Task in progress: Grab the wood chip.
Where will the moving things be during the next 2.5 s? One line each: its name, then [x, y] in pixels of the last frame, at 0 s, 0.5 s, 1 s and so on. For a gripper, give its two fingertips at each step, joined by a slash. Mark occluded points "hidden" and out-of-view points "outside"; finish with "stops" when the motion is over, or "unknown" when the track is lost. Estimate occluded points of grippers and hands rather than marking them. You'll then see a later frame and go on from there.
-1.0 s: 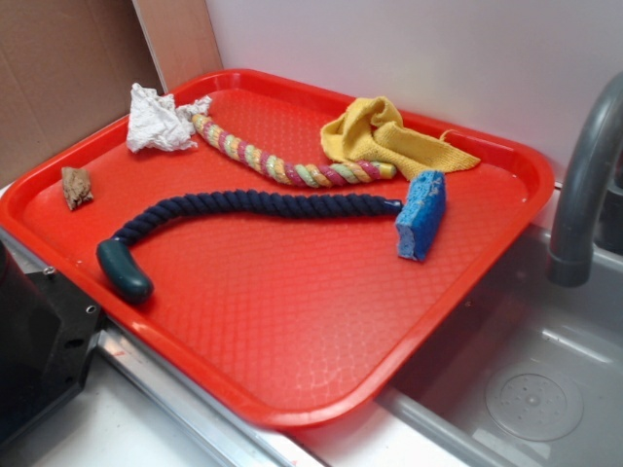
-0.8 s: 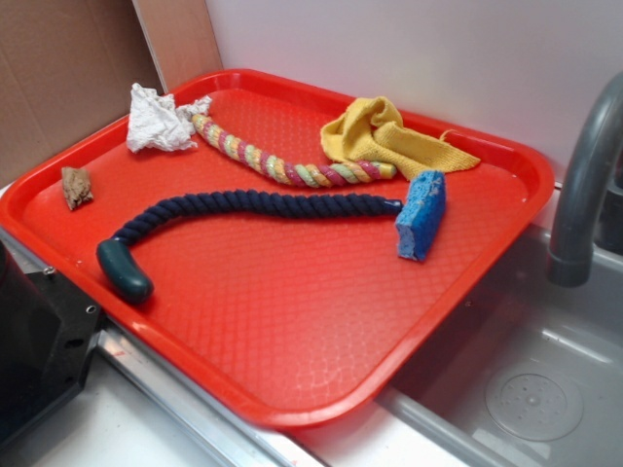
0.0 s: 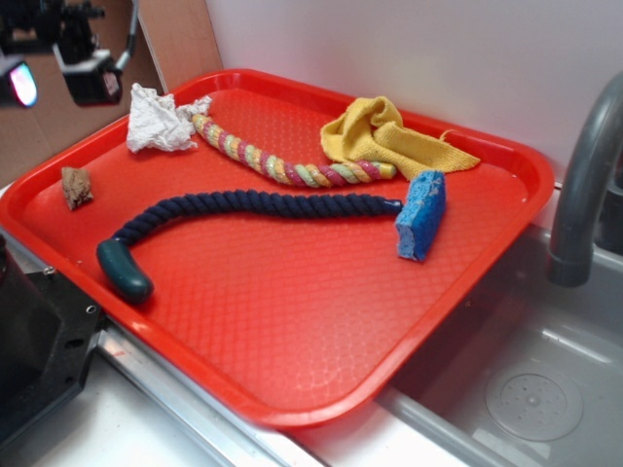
brown wood chip: [77, 188] [77, 188] [77, 188] [96, 172] [99, 125] [94, 35]
robot's right gripper: [24, 103]/[95, 103] [23, 168]/[90, 155] [61, 186]/[122, 178] [87, 186]/[134, 184] [100, 134]/[134, 138] [104, 21]/[133, 28]

